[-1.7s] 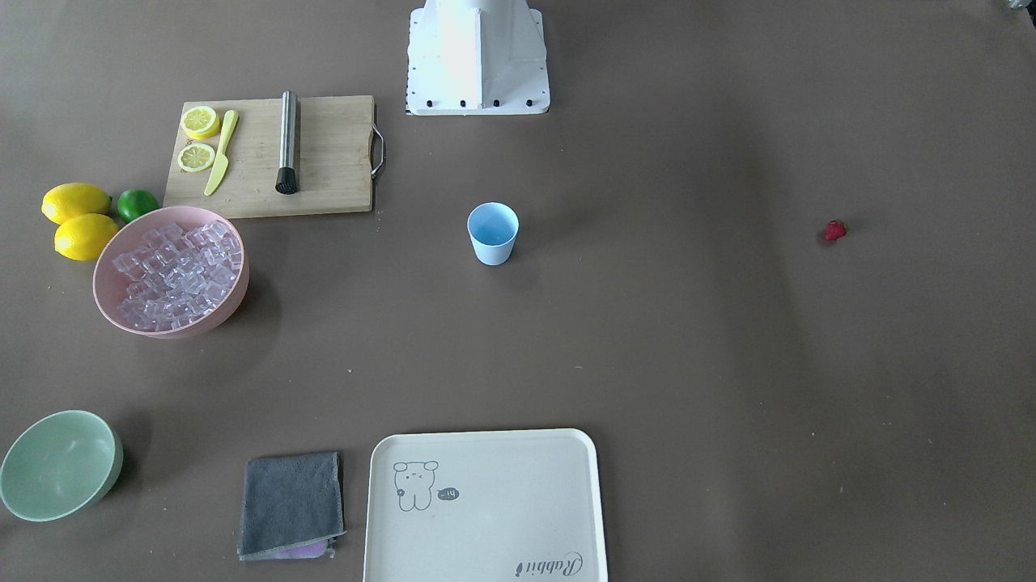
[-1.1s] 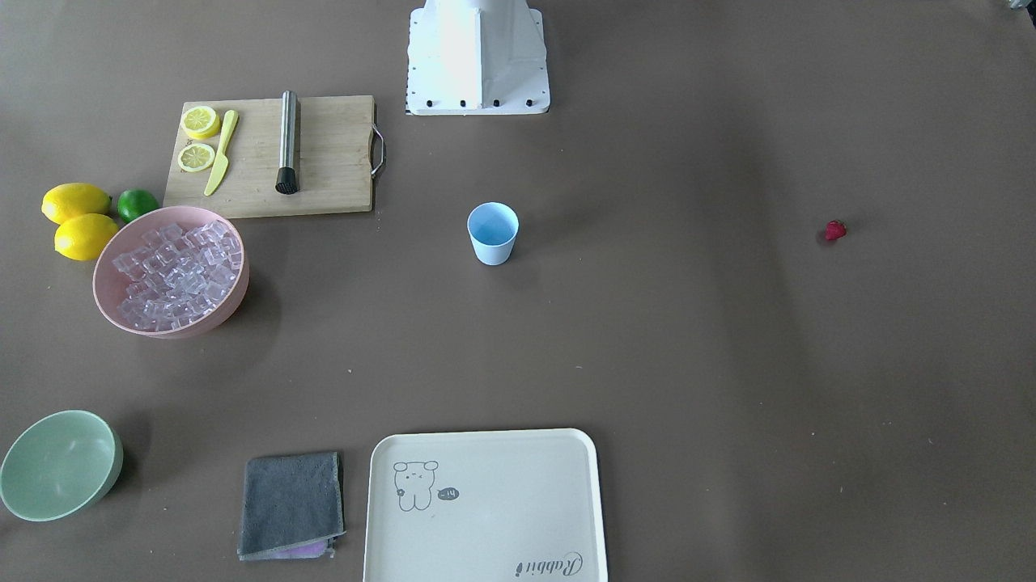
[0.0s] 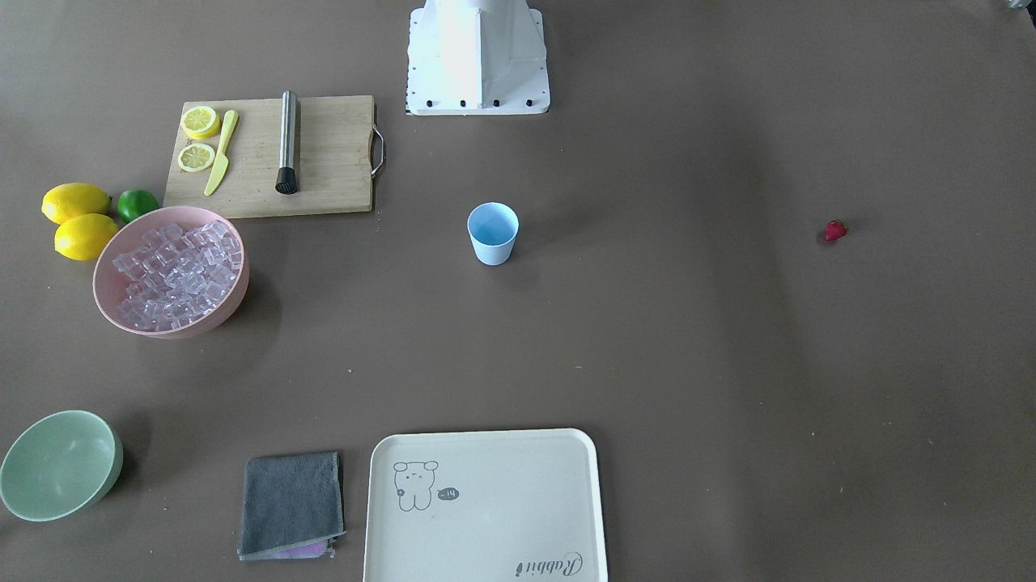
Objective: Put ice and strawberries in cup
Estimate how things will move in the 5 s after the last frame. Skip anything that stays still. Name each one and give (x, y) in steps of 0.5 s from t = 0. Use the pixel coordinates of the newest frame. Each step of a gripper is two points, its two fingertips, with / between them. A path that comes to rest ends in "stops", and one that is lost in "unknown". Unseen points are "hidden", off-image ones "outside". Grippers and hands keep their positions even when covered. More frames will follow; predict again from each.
robot's right gripper: outside outside outside outside outside outside outside outside outside outside (96, 274)/(27, 279)

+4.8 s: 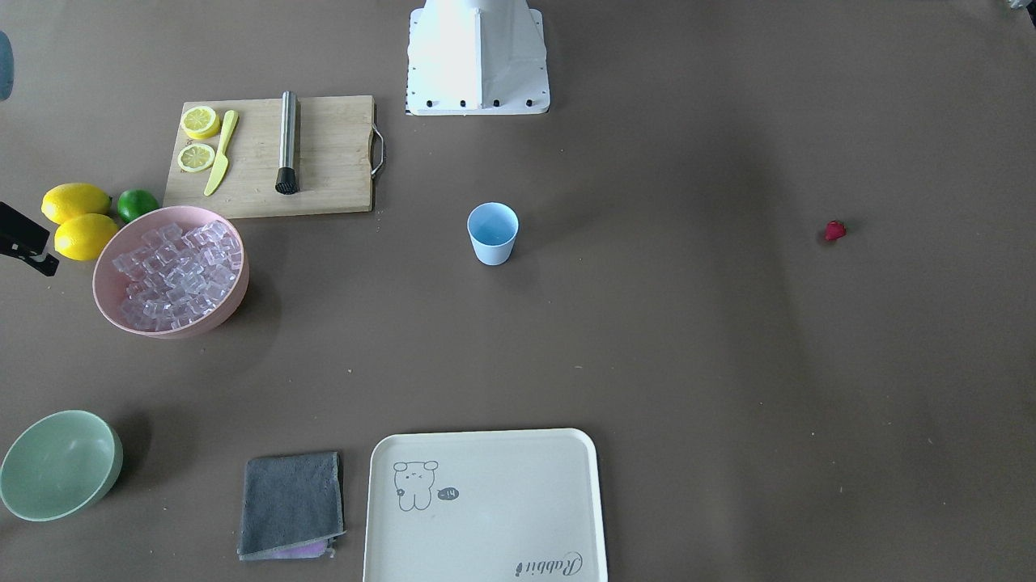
clear ice cube: (188, 278) (188, 278) (188, 278) (188, 278) (188, 278) (187, 279) (184, 282) (181, 279) (178, 273) (190, 265) (281, 248)
robot's right gripper: (50, 269)/outside (162, 278)/(97, 281) (199, 278)/(137, 279) (203, 284)/(151, 284) (203, 286)/(152, 286) (201, 286)/(155, 286) (204, 286)/(159, 286) (199, 286)/(169, 286) (190, 278)/(160, 278) (205, 268)/(174, 270) (296, 251)/(267, 253)

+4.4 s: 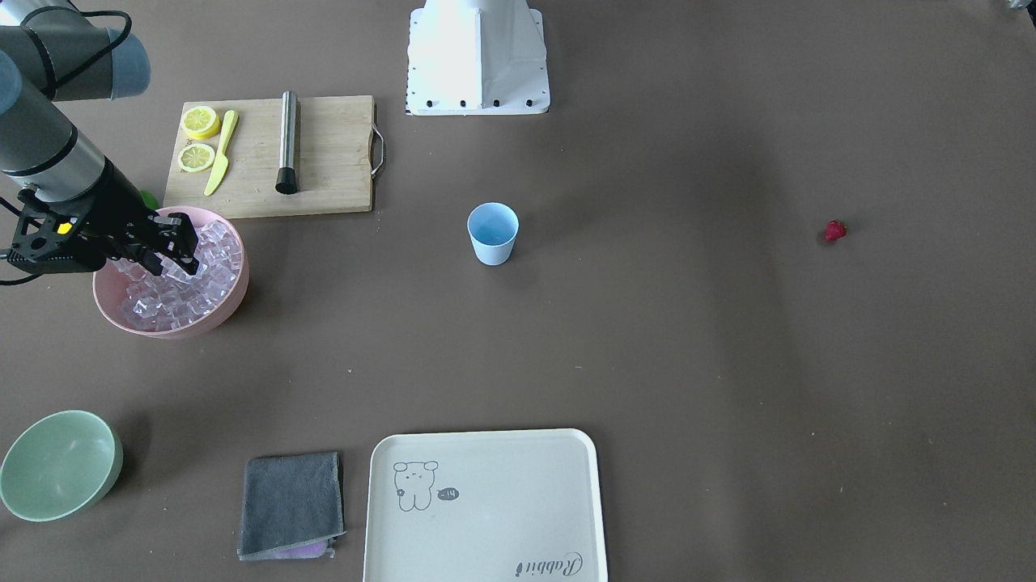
clear ice cube: (175, 268) (266, 251) (341, 235) (406, 220) (470, 206) (484, 206) (490, 209) (494, 210) hidden hidden hidden
robot's right gripper: (196, 270)/(166, 271) (282, 254)/(252, 256) (373, 231)/(343, 234) (461, 213)/(433, 217) (492, 208)/(464, 212) (499, 207)/(471, 211) (505, 210)/(477, 214) (514, 209)/(474, 215) (506, 208)/(447, 213) (410, 228)/(348, 231) (319, 232)/(256, 237)

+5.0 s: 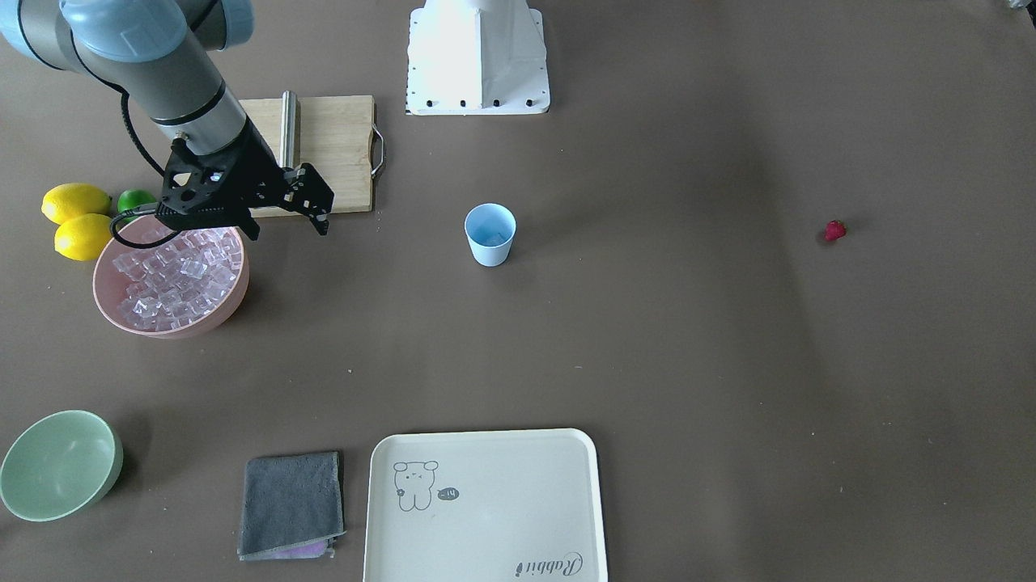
robot's right gripper: (324, 232)/(261, 237) (249, 235)/(183, 241) (202, 250)/(142, 240) (169, 276)/(127, 253) (186, 278)/(154, 255) (209, 274)/(183, 253) (204, 275)/(180, 254) (202, 279)/(179, 259) (212, 278)/(189, 258) (208, 276)/(188, 259) (200, 274)/(189, 264)

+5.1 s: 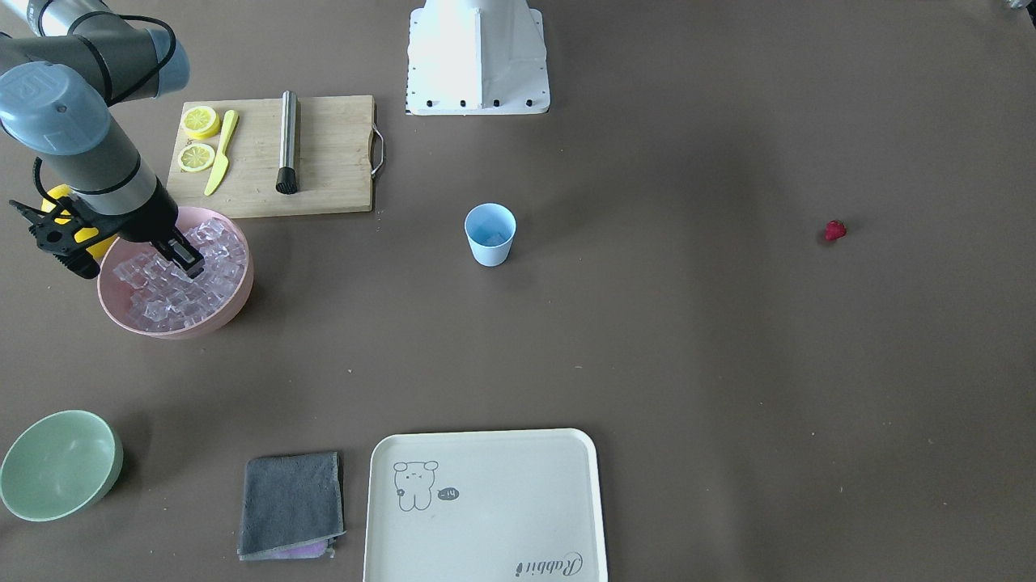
clear ice cube: (194, 270) (264, 250) (334, 229) (395, 213) (432, 213) (468, 213) (488, 224) (489, 238) stops
robot's left gripper: outside outside outside outside outside outside outside outside outside/(1012, 244) (968, 245)/(914, 237) (910, 246)/(857, 240)
robot's right gripper: (197, 274)/(185, 263) (207, 268)/(195, 258) (311, 243)/(297, 236) (422, 202)/(406, 198) (469, 192)/(452, 190) (494, 208)/(478, 207) (498, 214)/(480, 212) (505, 213)/(451, 207) (398, 237)/(339, 229) (276, 265)/(212, 260) (219, 275)/(151, 271)

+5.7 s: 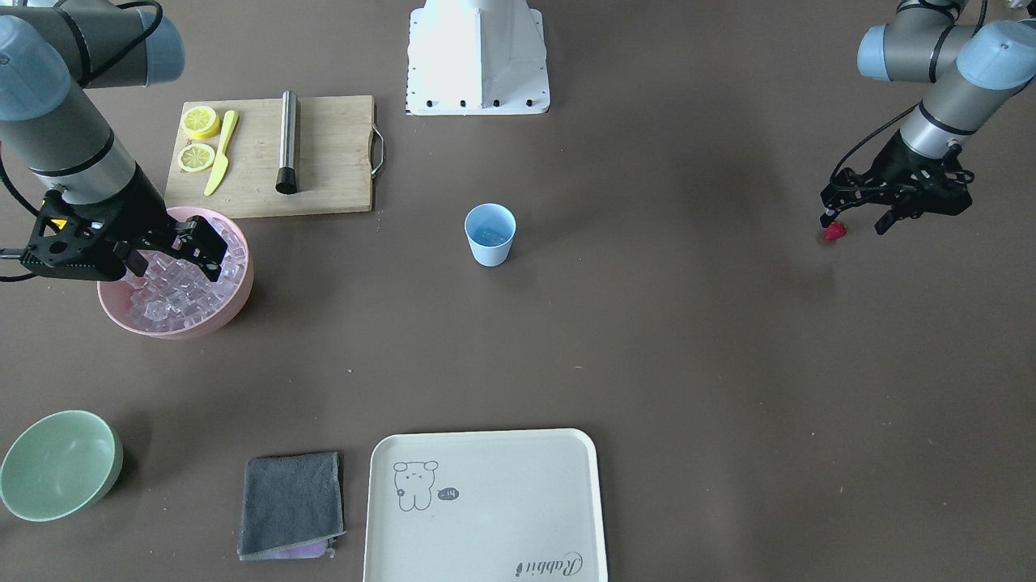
red strawberry: (835, 231) (835, 231) (835, 231) (835, 231) (835, 231) (797, 230) (732, 229) (667, 228) (600, 227) (532, 227) (487, 226)
robot's left gripper: (876, 232)/(825, 225) (875, 229)/(824, 223) (870, 231)/(822, 223) (856, 233)/(818, 226) (844, 235)/(823, 232) (846, 226)/(829, 222) (827, 223)/(809, 219) (694, 231)/(675, 229) (563, 211)/(543, 210) (504, 218)/(484, 216) (498, 231)/(478, 229)

